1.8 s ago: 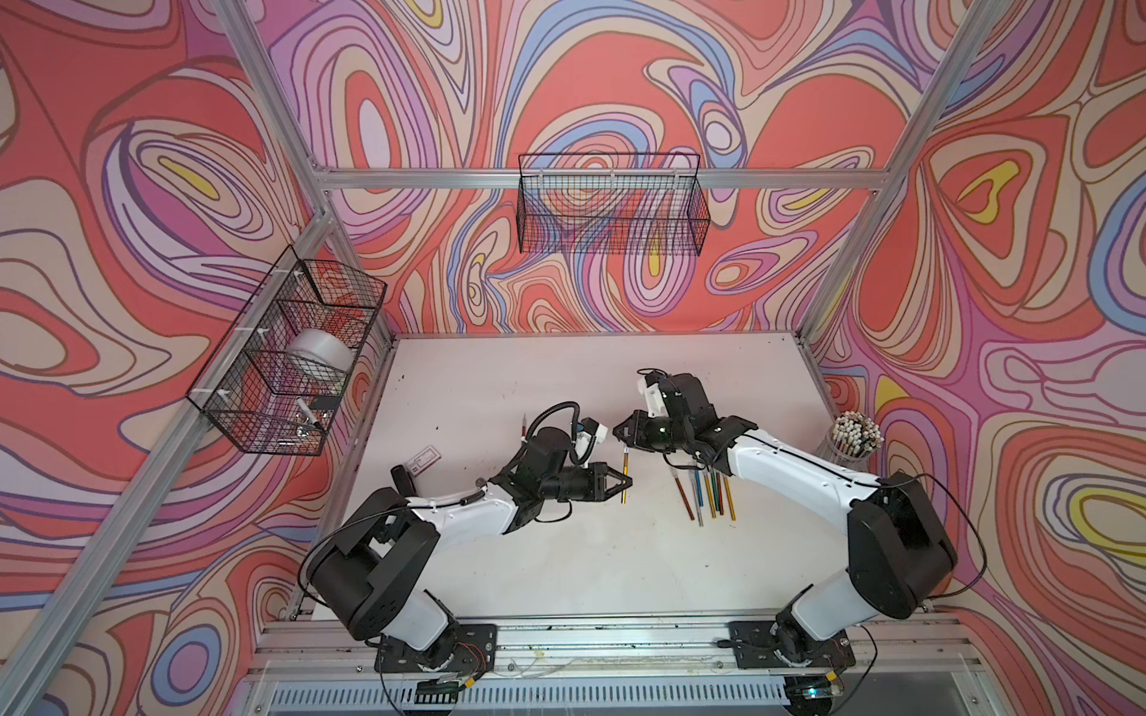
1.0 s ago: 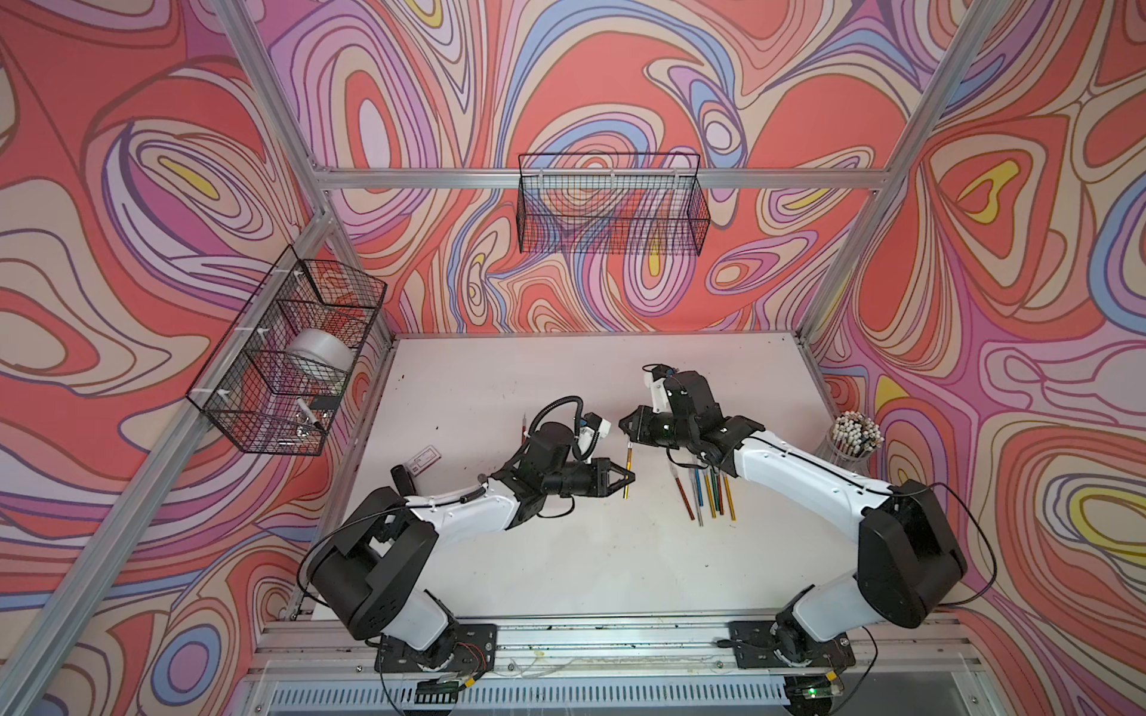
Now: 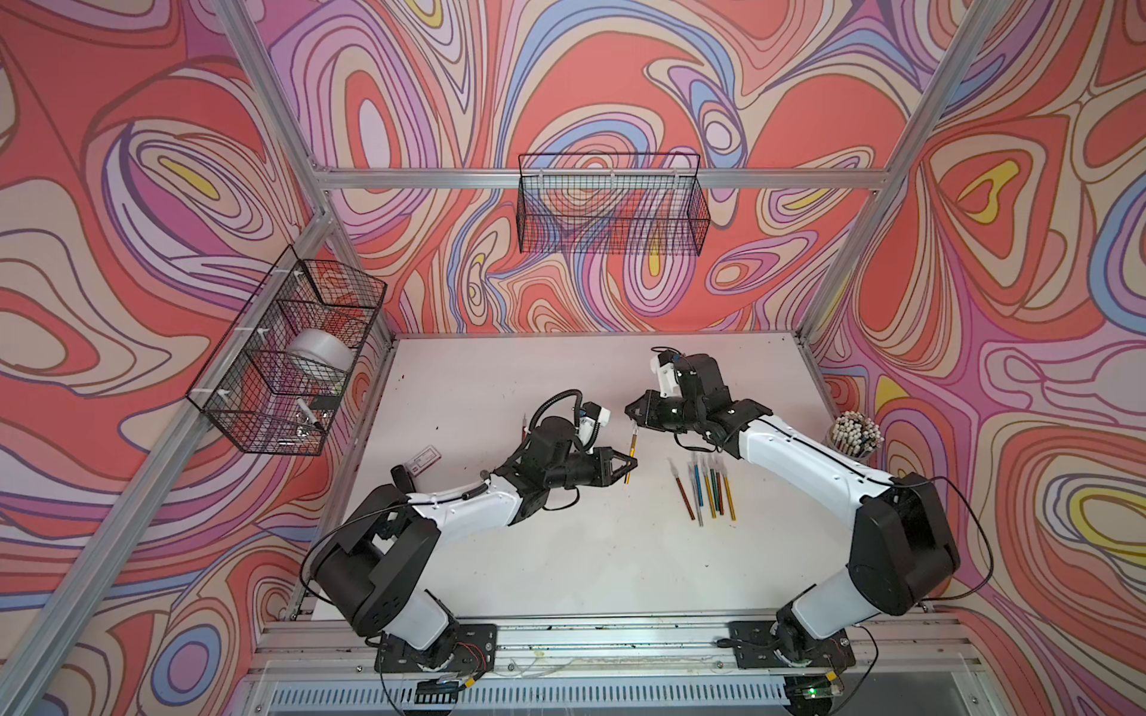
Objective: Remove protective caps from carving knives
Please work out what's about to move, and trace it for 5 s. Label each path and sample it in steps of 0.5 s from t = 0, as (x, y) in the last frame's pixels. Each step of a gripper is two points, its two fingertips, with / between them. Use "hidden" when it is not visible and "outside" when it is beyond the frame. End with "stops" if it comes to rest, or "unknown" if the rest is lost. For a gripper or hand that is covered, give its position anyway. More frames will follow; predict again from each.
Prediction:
yellow carving knife: (632, 455) (634, 449) (629, 461) (624, 474) (620, 472) stops
robot's left gripper: (635, 466)/(636, 466) (637, 465)/(639, 465) (640, 492)/(642, 492) (625, 488)/(627, 489) (620, 487)/(622, 487) stops
robot's right gripper: (628, 408)/(631, 409) (631, 398)/(634, 399) (654, 352)/(656, 353) (664, 391)/(667, 391) (673, 410)/(676, 410) stops

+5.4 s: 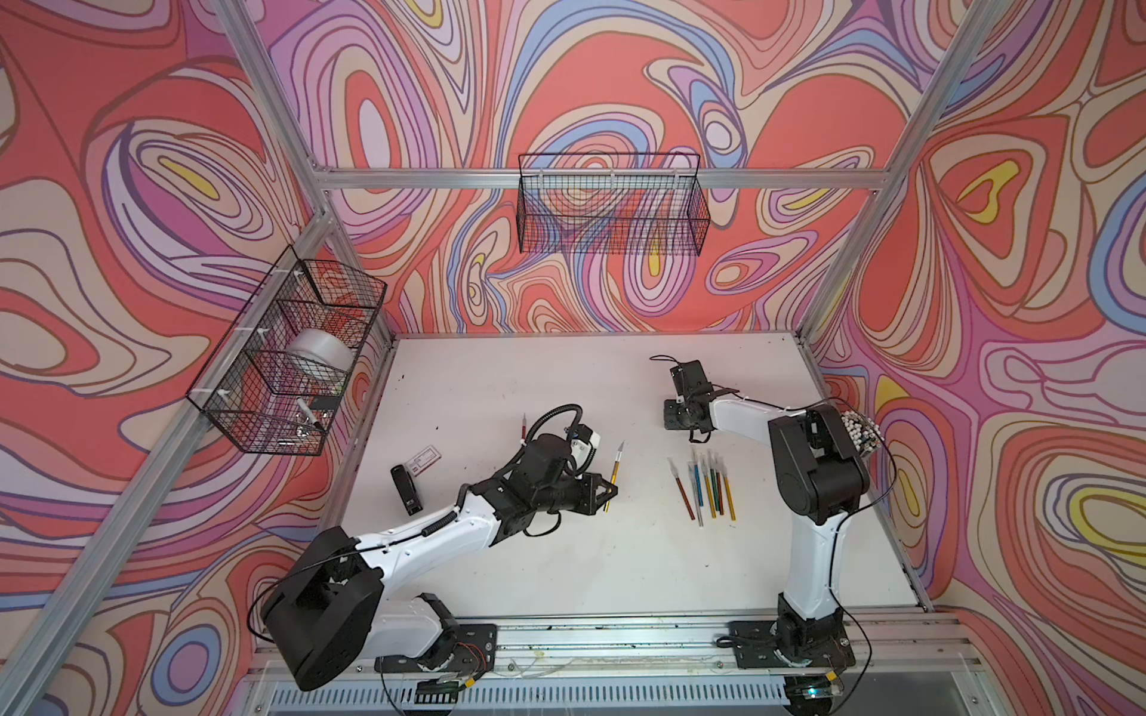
yellow carving knife: (614, 476) (614, 476) (624, 479) (642, 474) (664, 459) (673, 453) (668, 447) (660, 452) (651, 456) (642, 459) (633, 459)
robot's left gripper: (614, 491)/(616, 491) (613, 492)/(615, 492) (616, 496)/(618, 496) (646, 483)/(648, 483) (665, 471)/(667, 471) (673, 465)/(675, 465) (670, 459)/(671, 458) (666, 456)/(668, 456) (662, 458)/(664, 457) (635, 467)/(637, 467) (622, 473)/(624, 472)
robot's right gripper: (678, 417)/(679, 417) (668, 413)/(669, 413) (675, 410)/(675, 410) (671, 407)/(672, 407) (671, 405)/(671, 405) (670, 405)/(671, 405) (671, 407)/(672, 407) (671, 409)/(672, 410) (673, 409)/(674, 410) (690, 432)/(697, 434) (685, 442)/(692, 443)

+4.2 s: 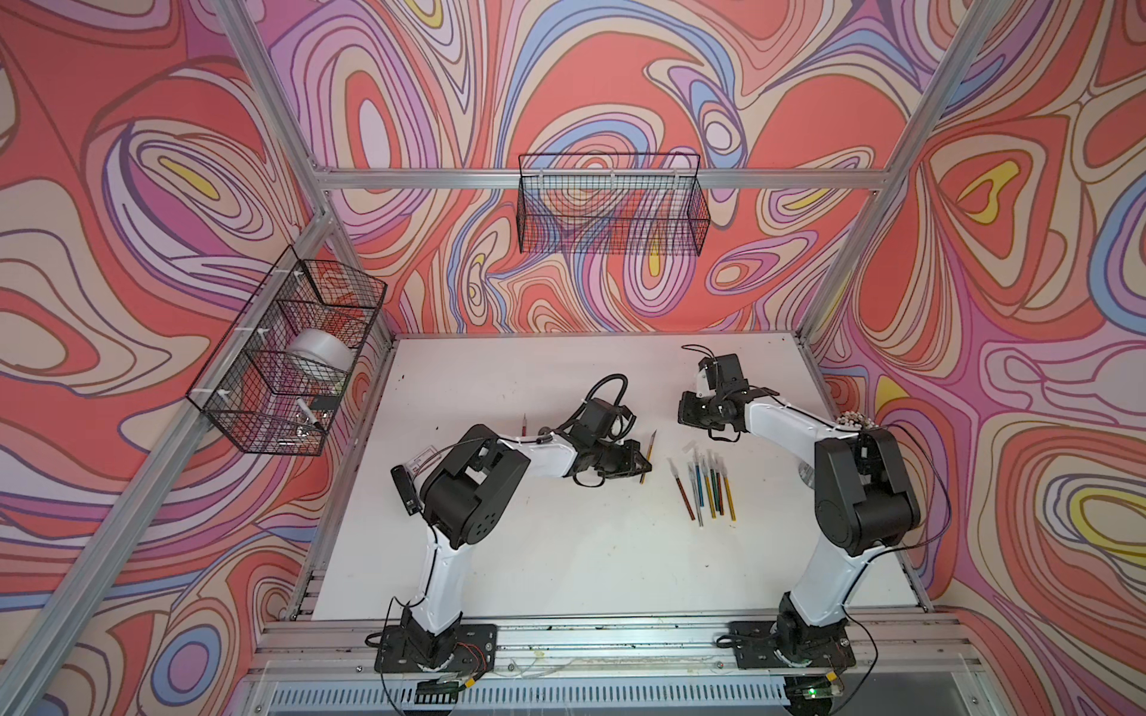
yellow carving knife: (648, 458) (639, 459) (629, 460) (621, 460) (620, 460) (618, 460) (613, 462) hidden hidden hidden hidden
robot's left gripper: (649, 469)/(651, 468) (630, 467)/(632, 467) (620, 473)/(623, 473) (620, 474)/(622, 474) (619, 474)/(622, 474) (618, 473)/(620, 472) (615, 472)/(617, 472) (591, 464)/(593, 464) (554, 453)/(557, 454) (537, 451)/(540, 451) (534, 449)/(537, 449)
robot's right gripper: (679, 414)/(682, 414) (688, 438)/(696, 440) (686, 445)/(693, 447) (683, 451)/(692, 454) (683, 446)/(691, 449) (680, 433)/(686, 433) (677, 430)/(689, 430) (669, 426)/(684, 427) (638, 446)/(655, 446) (621, 458)/(646, 459) (619, 460)/(646, 461)

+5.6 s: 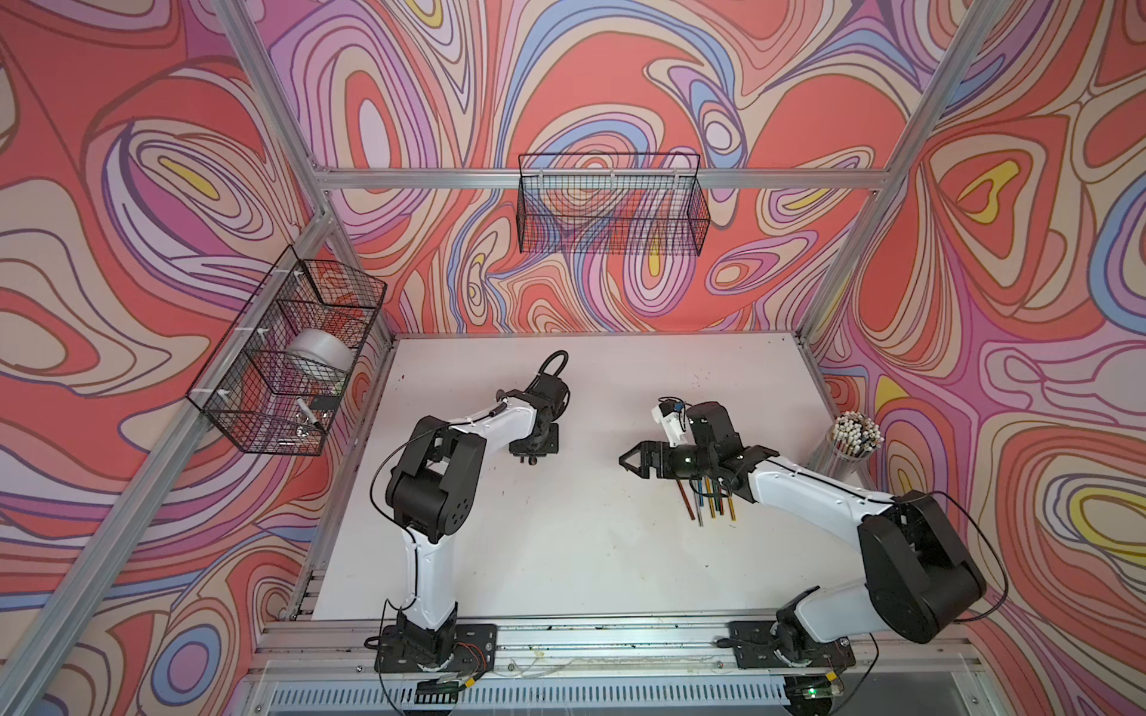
robot's left gripper: (533, 449)/(537, 449) (529, 449)/(537, 449) (530, 450)/(538, 451) (529, 454)/(537, 454) (529, 454)/(538, 454) (528, 454)/(538, 453) (529, 454)/(539, 453) (530, 451)/(539, 450) (530, 446)/(540, 446) (561, 470)/(573, 469) (581, 482)/(593, 482)
robot's right gripper: (620, 461)/(648, 463) (622, 462)/(650, 464) (620, 447)/(646, 451) (580, 427)/(592, 434) (545, 424)/(548, 427) (530, 431)/(531, 433) (528, 435)/(529, 436) (528, 435)/(529, 436) (529, 426)/(531, 427) (577, 429)/(583, 429) (645, 447)/(656, 446)

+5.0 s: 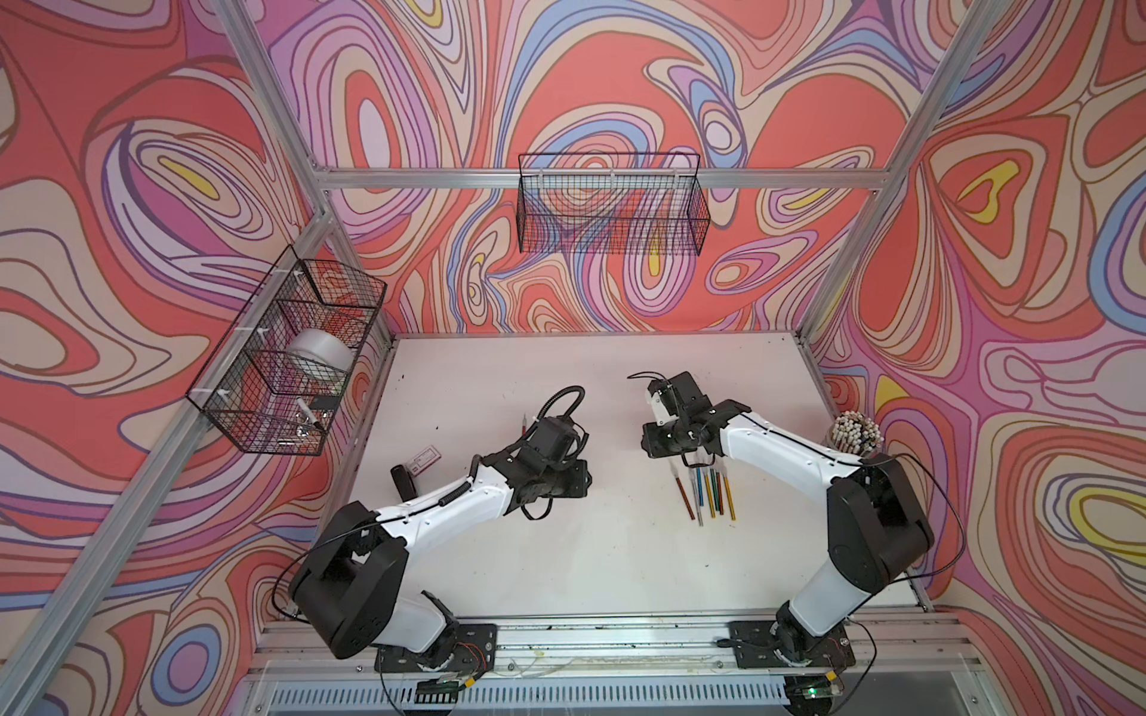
red carving knife: (682, 490) (682, 490) (682, 490) (680, 488) (669, 480) (656, 479) (644, 478) (635, 478) stops
robot's left gripper: (580, 481)/(592, 481) (590, 478)/(601, 478) (594, 478)/(605, 479) (595, 479)/(606, 480) (605, 484)/(615, 484) (624, 482)/(635, 480) (631, 482)/(641, 478) stops
robot's right gripper: (642, 446)/(652, 445) (662, 466)/(673, 464) (671, 473)/(680, 471) (672, 470)/(677, 469) (656, 447)/(661, 447) (628, 442)/(632, 443) stops

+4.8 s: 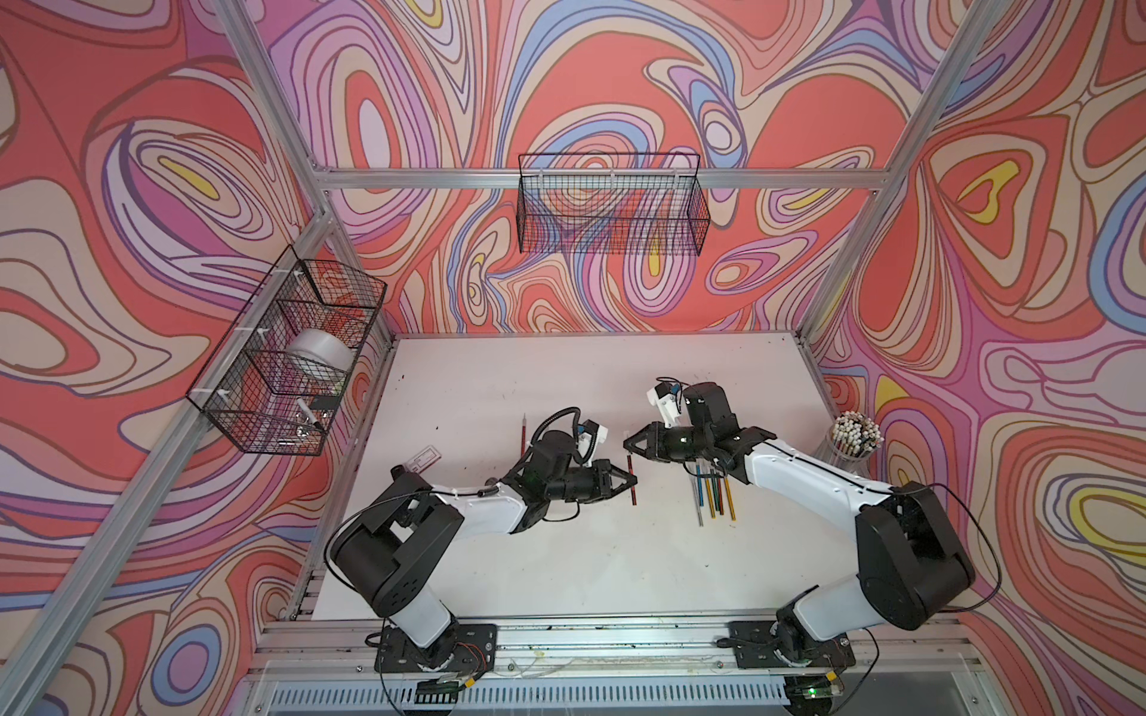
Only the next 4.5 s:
robot's left gripper: (635, 483)/(636, 482) (633, 484)/(635, 483) (633, 482)/(635, 482) (635, 481)/(637, 481) (639, 480)/(641, 480) (642, 480)/(644, 480) (641, 531)/(643, 531) (638, 521)/(641, 521) (635, 507)/(638, 507) (637, 503)/(639, 503)
robot's right gripper: (625, 444)/(628, 445) (627, 444)/(630, 445) (631, 442)/(634, 443) (635, 440)/(638, 441) (640, 439)/(644, 440) (644, 439)/(648, 440) (663, 398)/(664, 398) (654, 416)/(654, 417) (639, 439)/(647, 442) (634, 448)/(643, 451)

